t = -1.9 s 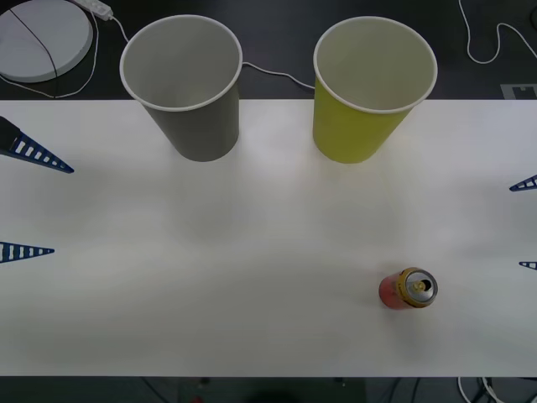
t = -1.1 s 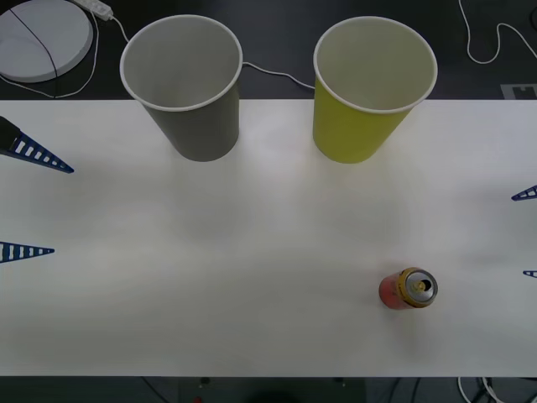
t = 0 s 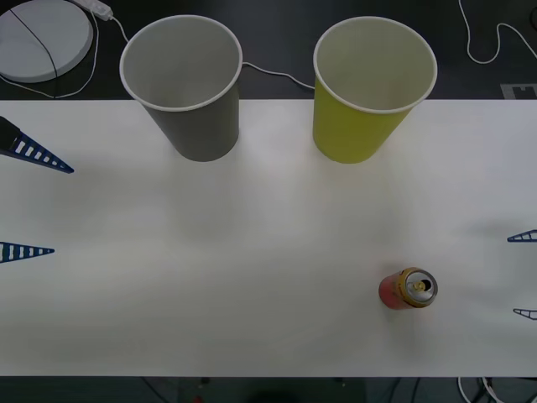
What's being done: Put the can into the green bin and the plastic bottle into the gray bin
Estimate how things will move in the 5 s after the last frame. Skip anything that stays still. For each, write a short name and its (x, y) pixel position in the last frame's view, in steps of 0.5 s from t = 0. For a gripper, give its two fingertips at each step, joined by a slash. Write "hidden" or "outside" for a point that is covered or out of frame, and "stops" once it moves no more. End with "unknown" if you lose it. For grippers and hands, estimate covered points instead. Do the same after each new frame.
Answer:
red and gold cola can: (409, 288) (409, 288) (409, 288) (409, 288) (409, 288) (409, 288) (405, 293) (406, 287) (409, 269) (411, 252) (436, 233)
robot's right gripper: (517, 309)/(510, 243) (487, 314)/(488, 254) (460, 322)/(464, 264) (434, 325)/(440, 268) (401, 324)/(409, 268) (381, 322)/(390, 267) (384, 304)/(387, 283) (384, 296)/(386, 282) (387, 278)/(388, 265) (387, 260)/(389, 247) (409, 241)/(414, 229)

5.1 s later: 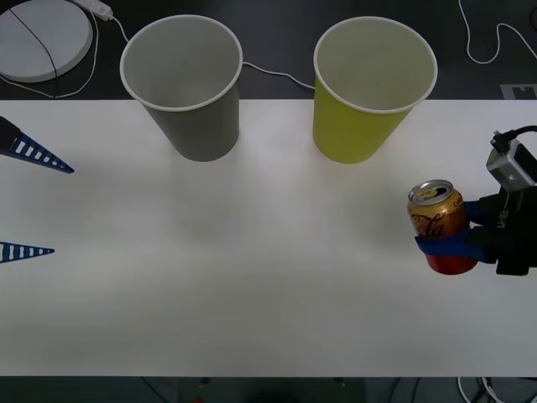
red and gold cola can: (443, 228) (479, 183) (490, 109) (454, 55) (419, 30) (400, 26) (365, 107) (359, 113) hidden hidden hidden
robot's right gripper: (417, 234)/(423, 223) (451, 194)/(459, 184) (462, 124)/(470, 115) (428, 72)/(436, 64) (397, 44)/(406, 35) (383, 37)/(395, 25) (379, 50)/(414, 10) (411, 57)/(440, 17) (459, 102)/(470, 49) (492, 153)/(491, 88) (514, 202)/(506, 132)

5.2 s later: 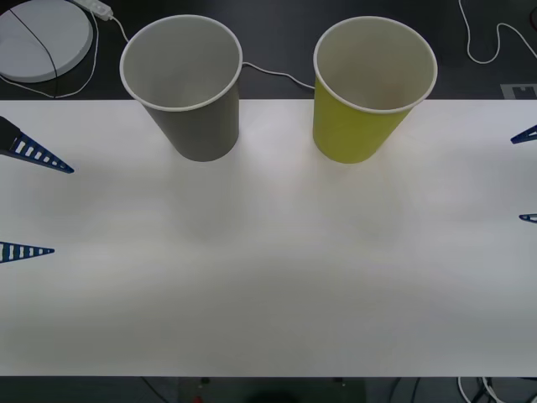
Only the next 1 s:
robot's right gripper: (523, 215)/(514, 144) outside/(531, 176) outside

